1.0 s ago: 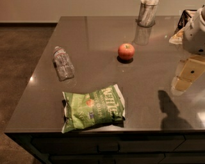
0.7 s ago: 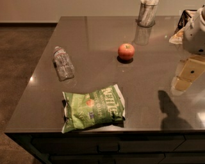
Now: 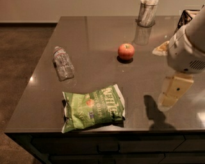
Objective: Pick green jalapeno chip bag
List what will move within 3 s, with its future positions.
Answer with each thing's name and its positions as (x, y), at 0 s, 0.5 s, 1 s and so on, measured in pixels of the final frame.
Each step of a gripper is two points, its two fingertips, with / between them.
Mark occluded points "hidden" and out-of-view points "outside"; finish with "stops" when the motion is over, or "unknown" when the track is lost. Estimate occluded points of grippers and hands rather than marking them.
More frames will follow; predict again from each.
green jalapeno chip bag: (94, 108) (94, 108) (94, 108) (94, 108) (94, 108) (95, 102) (97, 96)
robot gripper: (154, 53)/(162, 110) (133, 63)/(145, 121) (116, 70)/(129, 128) (103, 80)/(117, 133) (99, 89)/(109, 131) (103, 90)/(109, 115) (108, 92)/(110, 100)

